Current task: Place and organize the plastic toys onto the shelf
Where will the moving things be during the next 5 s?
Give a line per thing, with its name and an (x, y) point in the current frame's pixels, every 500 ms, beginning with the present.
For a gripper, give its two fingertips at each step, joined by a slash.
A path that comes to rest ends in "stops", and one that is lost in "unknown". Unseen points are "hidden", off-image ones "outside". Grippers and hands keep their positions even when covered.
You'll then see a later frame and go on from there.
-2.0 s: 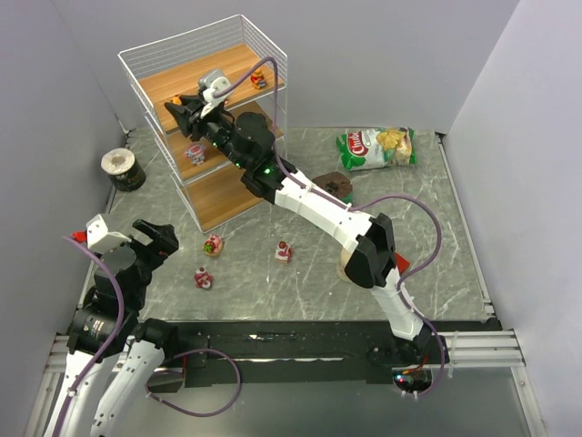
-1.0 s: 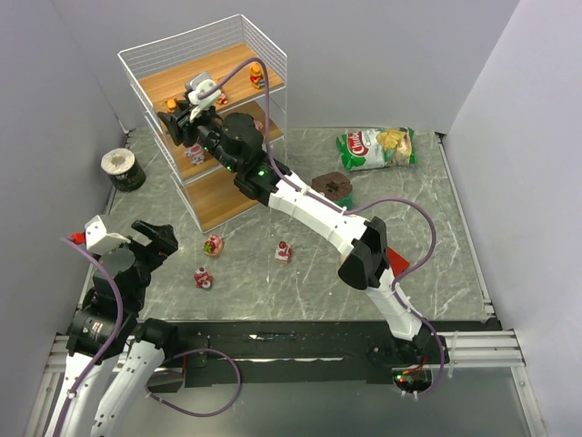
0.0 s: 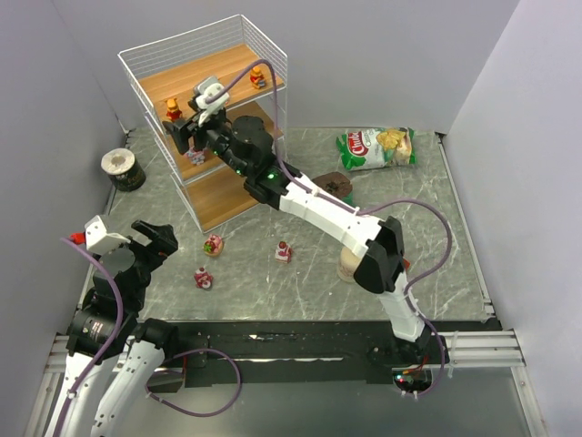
pink cake slice toy: (283, 252) (283, 252) (283, 252) (283, 252) (283, 252) (279, 247) (266, 210) hidden hidden hidden hidden
robot's right gripper: (162, 123)/(185, 104) (194, 147)/(217, 125) (277, 188)/(303, 179) (279, 238)/(302, 234) (273, 243)/(290, 236) (279, 242)/(283, 240) (266, 206)/(271, 206) (268, 182)/(273, 183) (267, 182)/(273, 184) stops

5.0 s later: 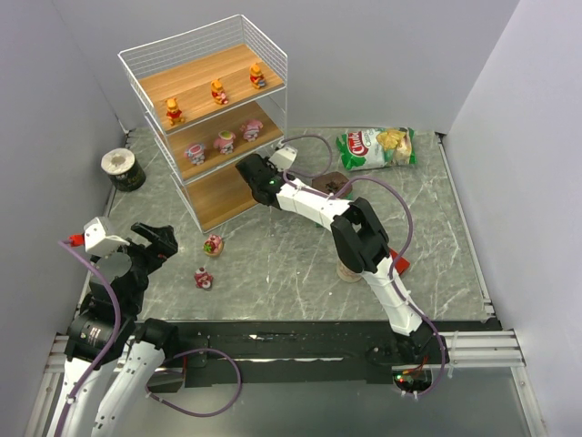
robot's right gripper: (263, 180)/(270, 183) (259, 177)/(268, 182) (259, 176)/(270, 182) (263, 171)/(269, 175) (242, 206)/(259, 209) (190, 262)/(208, 249) (194, 277)/(211, 262) (193, 284)/(208, 270) (199, 277)/(207, 269) (218, 263)/(228, 256) (235, 217)/(244, 211)

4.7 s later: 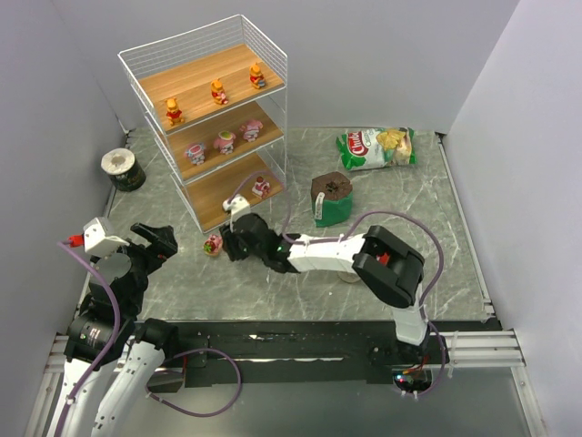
robot's right gripper: (225, 246)/(234, 240) (233, 211)/(242, 206) (228, 207)/(237, 202) (227, 206)/(236, 203) (228, 205)/(238, 202) (226, 206)/(243, 200) (232, 208)/(248, 204) (236, 205)/(236, 205) (231, 211)/(231, 211) (232, 213)/(232, 213) (233, 207)/(233, 207)

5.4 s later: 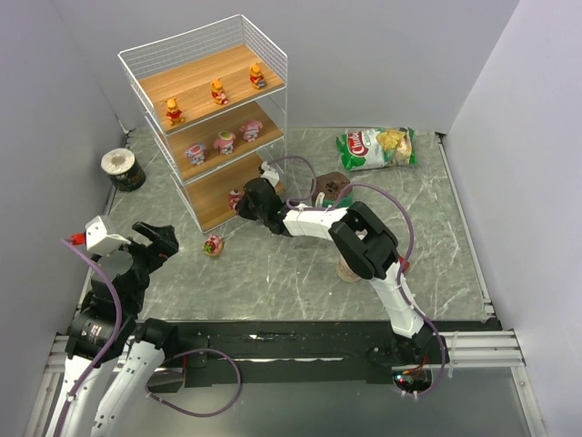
round strawberry tart toy: (213, 245) (213, 245) (213, 245) (213, 245) hidden hidden hidden hidden (234, 231) (235, 229) hidden
robot's right gripper: (237, 207)/(237, 207) (242, 209)/(242, 209) (229, 214)/(238, 214) (202, 245)/(220, 238) (197, 245)/(215, 238) (204, 246)/(213, 240) (220, 246)/(234, 232) (232, 246)/(249, 235) (239, 231)/(257, 224) (235, 235)/(253, 225) (224, 227)/(241, 218)

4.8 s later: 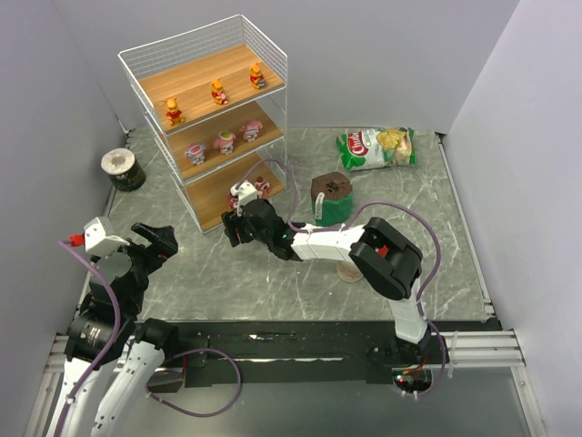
round strawberry tart toy: hidden hidden hidden (227, 229) (228, 228) (224, 225) (212, 212) (208, 216) stops
robot's right gripper: (226, 230)/(243, 220) (229, 231)/(244, 222) (230, 227)/(237, 224) (231, 227)/(237, 224) (231, 225)/(237, 223) (227, 217)/(231, 216) (214, 203)/(216, 202) (211, 208)/(213, 208) (210, 211)/(212, 210) (208, 214)/(211, 213) (203, 218)/(220, 213)

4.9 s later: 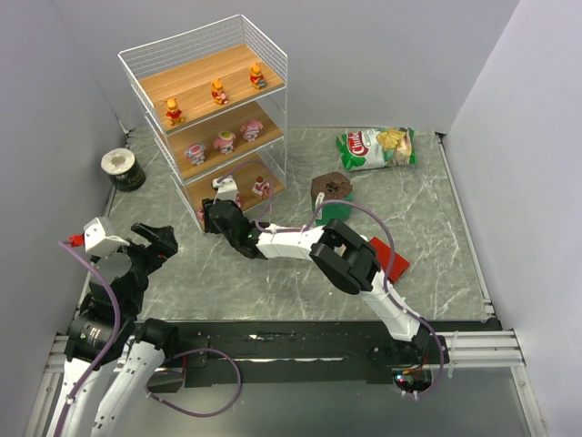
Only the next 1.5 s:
robot's right gripper: (204, 216)/(217, 213) (210, 223)/(233, 215) (265, 221)/(290, 214) (315, 216)/(340, 214)

